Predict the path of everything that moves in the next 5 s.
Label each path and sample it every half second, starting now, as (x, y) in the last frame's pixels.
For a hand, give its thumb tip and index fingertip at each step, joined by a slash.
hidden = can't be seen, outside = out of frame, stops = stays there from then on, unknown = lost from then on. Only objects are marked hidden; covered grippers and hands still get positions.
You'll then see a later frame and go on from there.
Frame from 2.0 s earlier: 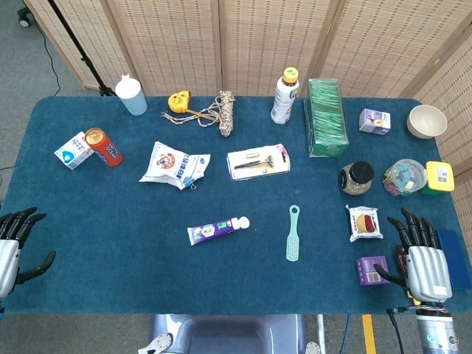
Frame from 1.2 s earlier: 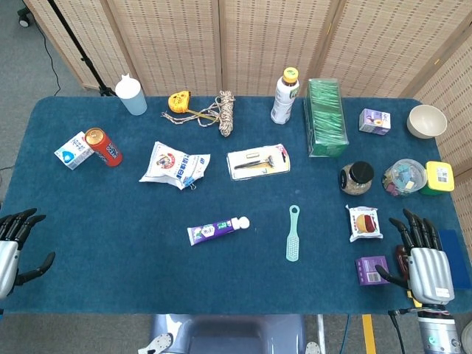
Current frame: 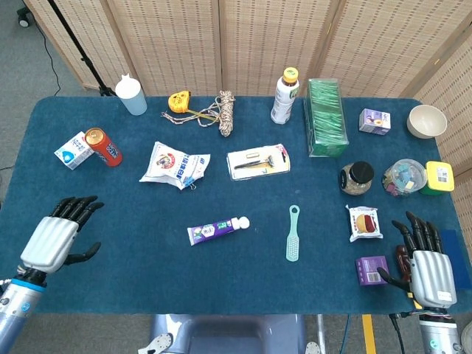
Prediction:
purple toothpaste tube: (217, 229) (217, 229) (217, 229) (217, 229) (217, 229) (217, 229) (215, 221) (210, 207) stops
left robot hand: (100, 243)/(103, 204) (145, 236)/(157, 194) (184, 238)/(196, 197) (209, 239)/(221, 200) (220, 240)/(230, 201) (223, 238)/(232, 200) (219, 229)/(230, 194) (209, 219)/(219, 185) (211, 218)/(219, 189) (219, 222)/(225, 194) (222, 228)/(230, 201)
right robot hand: (378, 268)/(392, 221) (376, 268)/(390, 221) (378, 269)/(393, 222) (382, 271)/(398, 224) (388, 276)/(405, 227) (393, 278)/(411, 230) (395, 278)/(414, 231) (396, 278)/(414, 230) (396, 278)/(415, 230) stops

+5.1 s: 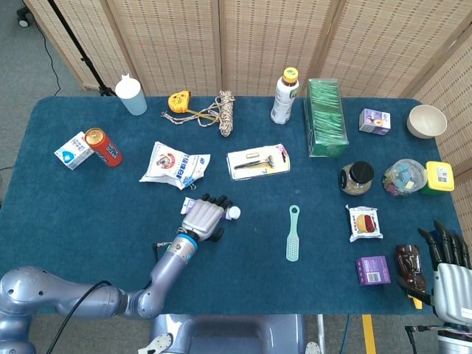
purple toothpaste tube: (209, 210) (207, 212) (207, 212) (207, 212) (207, 213) (207, 214) (208, 213) (203, 209) (199, 204) (207, 199) (222, 201)
left robot hand: (222, 229)/(232, 203) (217, 226)/(232, 199) (215, 223)/(229, 204) (213, 221)/(224, 206) (213, 221)/(223, 207) (212, 221)/(221, 208) (214, 218)/(221, 205) (209, 215)/(218, 202) (204, 209)/(215, 197) (211, 204)/(223, 192) (226, 205)/(238, 193)
right robot hand: (398, 277)/(418, 229) (395, 277)/(414, 226) (396, 277)/(417, 228) (396, 277)/(417, 228) (396, 277)/(416, 227) (395, 277)/(416, 227) (394, 276)/(414, 226) (383, 271)/(401, 221) (357, 263)/(368, 219) (324, 255)/(325, 221) (301, 253)/(300, 212)

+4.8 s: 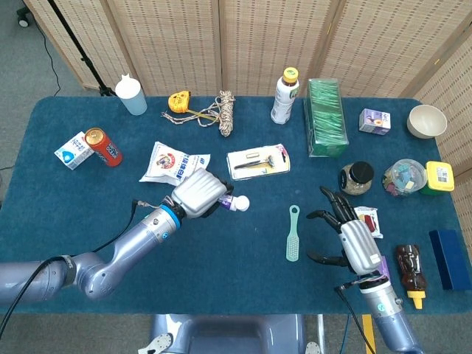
purple toothpaste tube: (216, 199) (231, 204) (239, 205) (241, 206) (241, 206) (240, 206) (238, 205) (236, 204) (225, 201) (220, 201) (221, 201)
left robot hand: (220, 203)/(232, 191) (235, 209)/(247, 196) (243, 210)/(256, 197) (246, 212)/(259, 198) (245, 211)/(259, 197) (244, 211)/(258, 197) (244, 211)/(258, 197) (242, 210)/(255, 196) (230, 207)/(241, 193) (225, 205)/(235, 192) (226, 205)/(237, 192)
right robot hand: (308, 254)/(307, 217) (291, 251)/(290, 204) (279, 251)/(275, 208) (273, 249)/(268, 204) (272, 248)/(268, 212) (271, 248)/(268, 217) (271, 248)/(268, 220) (271, 249)/(267, 218) (282, 243)/(284, 194) (289, 232)/(304, 179) (305, 222)/(312, 181)

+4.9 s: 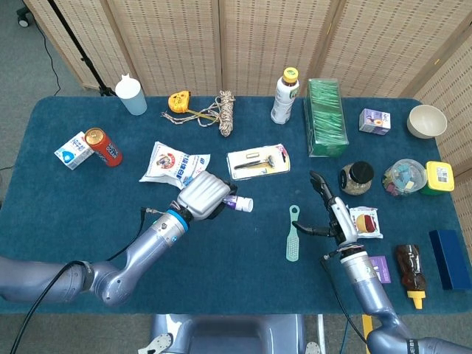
purple toothpaste tube: (219, 200) (226, 203) (240, 206) (245, 209) (241, 205) (242, 205) (245, 206) (248, 206) stops
left robot hand: (225, 204)/(235, 191) (230, 208)/(241, 195) (245, 211)/(256, 197) (250, 214)/(262, 199) (247, 210)/(258, 196) (248, 211)/(259, 196) (251, 211)/(262, 196) (255, 210)/(266, 195) stops
right robot hand: (293, 223)/(311, 180) (338, 221)/(313, 183) (342, 223)/(315, 179) (328, 219)/(308, 177) (307, 214)/(290, 176) (299, 210)/(285, 172) (293, 206)/(281, 168) (291, 203)/(279, 166) (293, 194)/(277, 166) (299, 181)/(276, 166) (304, 178)/(279, 166)

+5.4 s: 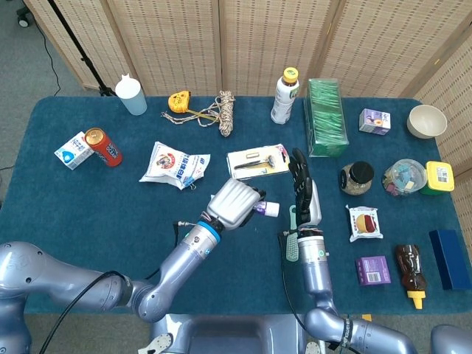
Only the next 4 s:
purple toothpaste tube: (246, 205) (234, 211) (226, 217) (227, 220) (229, 223) stops
left robot hand: (254, 210)/(264, 195) (243, 216)/(252, 201) (233, 222)/(244, 206) (214, 211)/(227, 191) (192, 197)/(206, 172) (142, 195)/(156, 171) (89, 206)/(99, 192) (43, 225)/(51, 216) (25, 246)/(35, 232)
right robot hand: (309, 179)/(289, 165) (324, 179)/(311, 162) (335, 179)/(326, 160) (327, 187)/(336, 158) (313, 196)/(345, 155) (327, 201)/(350, 156) (347, 216)/(353, 181) (368, 231)/(374, 201) (378, 244)/(385, 215)

